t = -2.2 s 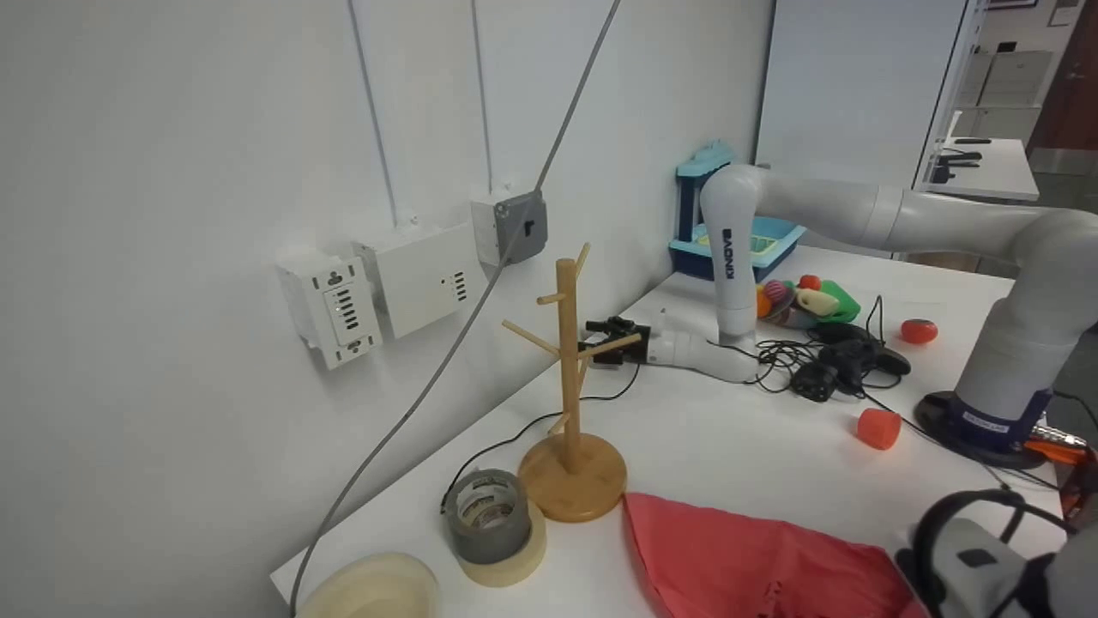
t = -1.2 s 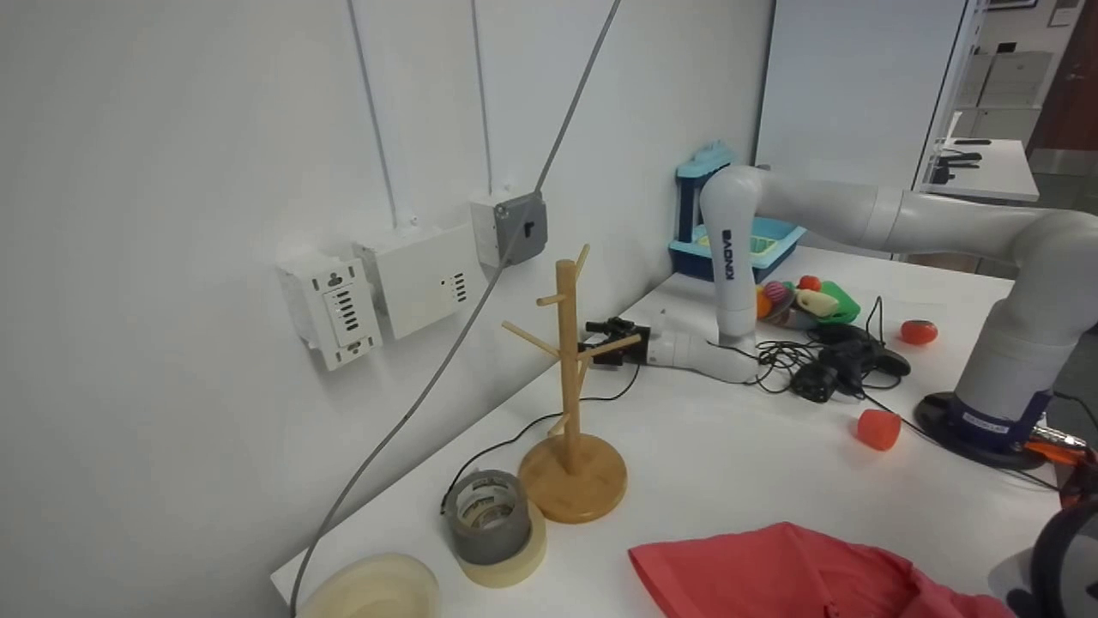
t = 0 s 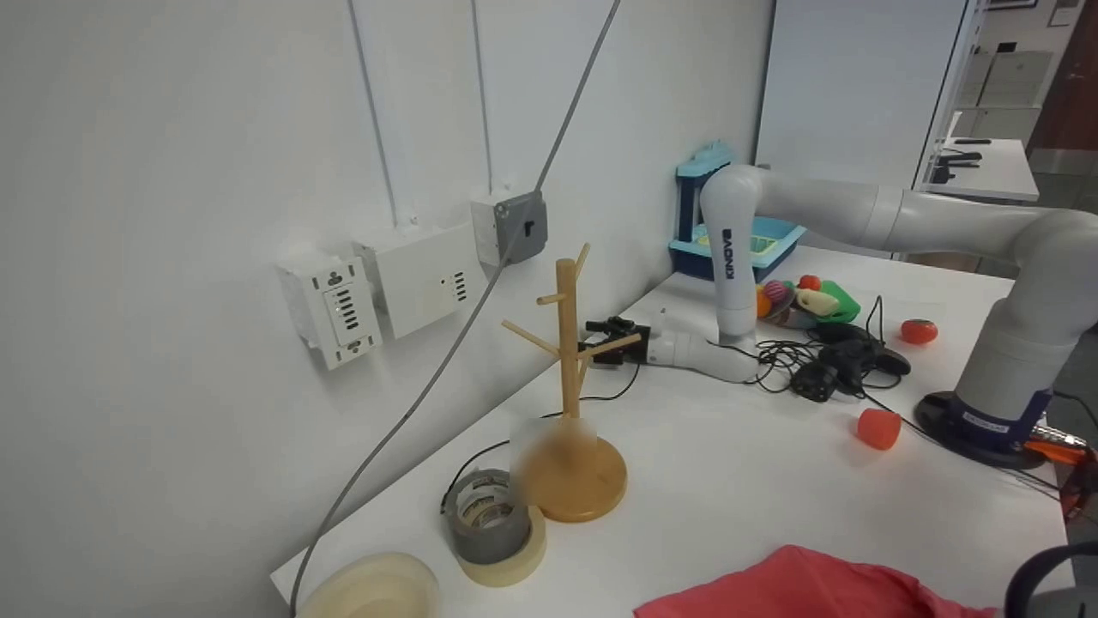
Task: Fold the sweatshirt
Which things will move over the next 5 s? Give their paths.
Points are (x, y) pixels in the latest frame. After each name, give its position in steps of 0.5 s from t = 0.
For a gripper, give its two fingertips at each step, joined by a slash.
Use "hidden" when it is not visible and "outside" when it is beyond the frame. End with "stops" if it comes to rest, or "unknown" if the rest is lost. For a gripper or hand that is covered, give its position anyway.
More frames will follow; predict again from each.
red sweatshirt: (810, 599) (810, 599) (810, 599) (810, 599) (810, 599) (810, 599) (810, 599) (810, 599) (810, 599) (818, 600) (841, 599)
gripper: outside outside outside (863, 606)/outside (764, 583)/outside (707, 603)/outside (694, 610)/outside outside outside outside outside

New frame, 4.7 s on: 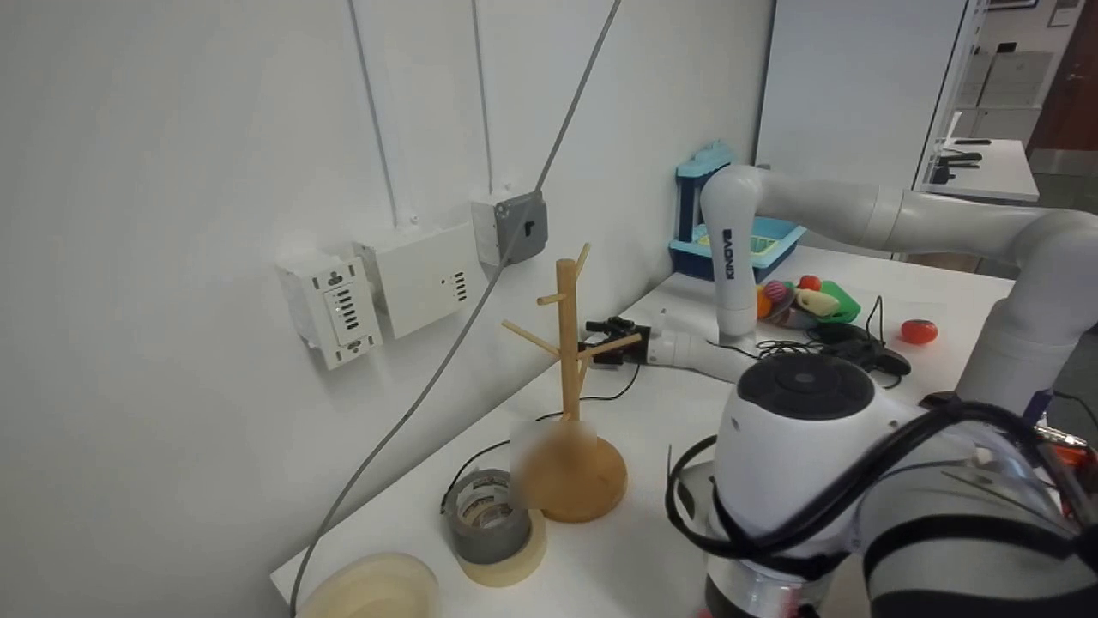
red sweatshirt: (823, 601) (856, 598) (873, 597) (883, 595) (886, 593) (889, 592) (892, 592) (905, 594) (917, 594) stops
gripper: outside outside outside outside outside (967, 599)/(966, 602) (981, 614)/(980, 616) (1017, 616)/outside (1040, 608)/(1038, 612) (1063, 595)/outside (1040, 588)/outside

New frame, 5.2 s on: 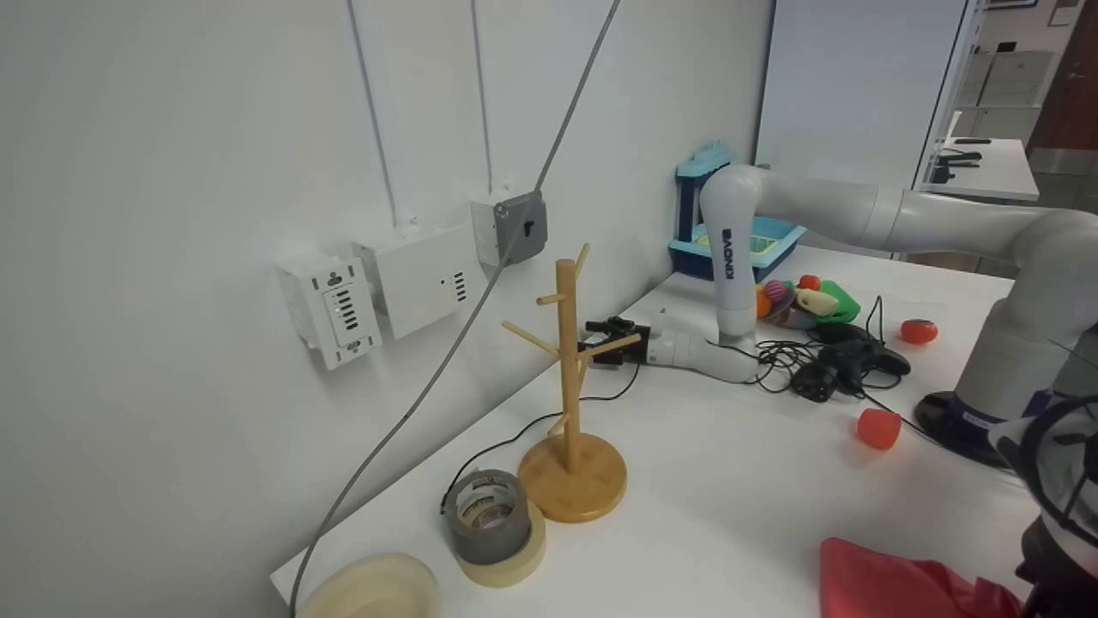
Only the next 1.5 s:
gripper: (1027, 583)/outside (998, 579)/outside stops

